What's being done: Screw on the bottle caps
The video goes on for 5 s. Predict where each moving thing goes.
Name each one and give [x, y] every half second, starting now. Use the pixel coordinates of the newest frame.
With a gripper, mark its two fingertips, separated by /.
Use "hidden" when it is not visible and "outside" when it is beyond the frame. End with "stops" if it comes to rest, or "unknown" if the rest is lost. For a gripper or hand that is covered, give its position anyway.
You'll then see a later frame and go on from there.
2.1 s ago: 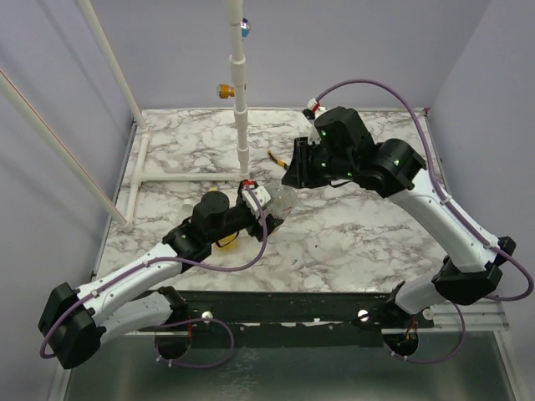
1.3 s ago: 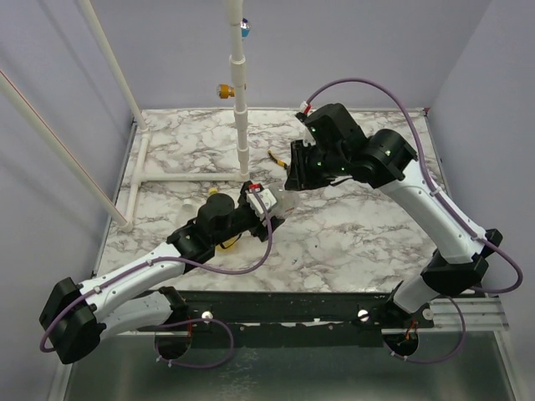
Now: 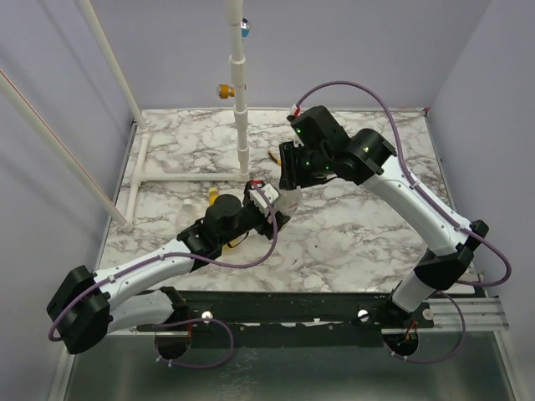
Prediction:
robot's left gripper: [274, 197]/[290, 216] [277, 195]/[293, 213] [281, 198]/[296, 216] [285, 201]/[299, 220] [282, 201]/[297, 219] [281, 199]/[296, 217] [281, 197]/[295, 215] [280, 198]/[294, 215] [282, 194]/[297, 210] [279, 187]/[299, 198] [280, 179]/[300, 191]
robot's right gripper: [280, 186]/[295, 183] [275, 182]/[306, 176] [274, 171]/[302, 159] [268, 169]/[288, 157] [273, 168]/[287, 160] [273, 168]/[287, 160] [273, 167]/[286, 160] [275, 169]/[285, 163] [281, 162]/[289, 159] [286, 150]/[295, 150] [278, 148]/[306, 148]

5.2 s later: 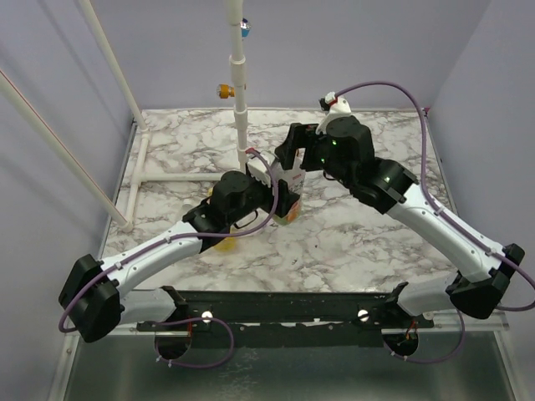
clear tea bottle with fruit label: [289, 192] [289, 206] [290, 209] [290, 208] [290, 208] [290, 209] [292, 200] [292, 191] [292, 187] [294, 199] [295, 214]
robot's left gripper: [279, 182]/[298, 195] [280, 195]/[297, 210] [283, 199]/[298, 216] [283, 200]/[298, 216] [283, 200]/[298, 216] [284, 200]/[298, 217] [282, 190]/[301, 202] [280, 183]/[301, 192] [279, 180]/[302, 188] [285, 194]/[303, 207] [289, 206]/[303, 223]
robot's right gripper: [277, 149]/[306, 146] [278, 164]/[301, 156] [283, 164]/[297, 157] [285, 163]/[296, 157] [285, 163]/[295, 158] [287, 164]/[293, 161] [292, 153]/[300, 153] [294, 146]/[302, 148] [284, 140]/[309, 145] [293, 154]/[315, 151] [291, 166]/[303, 160]

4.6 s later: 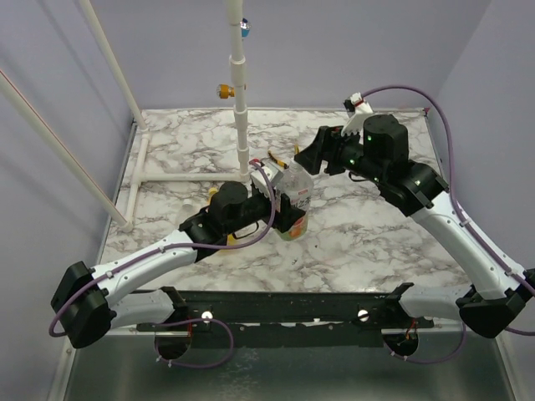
clear tea bottle with fruit label: [295, 202] [295, 214] [294, 214] [295, 210] [296, 204] [299, 194] [297, 191] [289, 212] [294, 223] [293, 219] [288, 212]
robot's left gripper: [286, 196]/[303, 210] [289, 207]/[303, 223] [288, 206]/[302, 223] [289, 205]/[302, 222] [288, 194]/[306, 207] [290, 187]/[312, 197] [285, 186]/[307, 196] [285, 208]/[297, 223] [292, 217]/[300, 234] [290, 212]/[298, 229] [286, 208]/[295, 223]
robot's right gripper: [295, 156]/[316, 153] [291, 167]/[302, 161] [291, 169]/[297, 165] [292, 169]/[296, 166] [296, 156]/[302, 155] [304, 149]/[312, 151] [294, 142]/[323, 147] [291, 174]/[308, 165] [286, 178]/[293, 169] [287, 177]/[293, 170] [299, 182]/[304, 174]

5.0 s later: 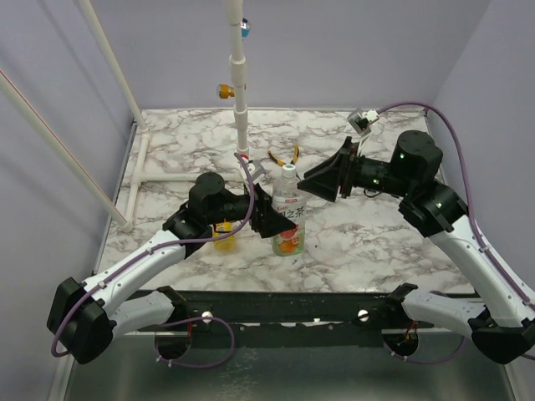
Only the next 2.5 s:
clear tea bottle with fruit label: [288, 212] [290, 214] [291, 212] [283, 209] [281, 211] [277, 210]
robot's left gripper: [286, 208]/[295, 223] [288, 210]/[296, 225] [289, 207]/[297, 221] [278, 209]/[292, 215] [274, 213]/[294, 211] [264, 212]/[290, 209]
robot's right gripper: [299, 182]/[305, 173] [285, 169]/[299, 164] [290, 168]/[297, 165] [309, 173]/[323, 171] [309, 185]/[334, 190] [308, 189]/[334, 195]

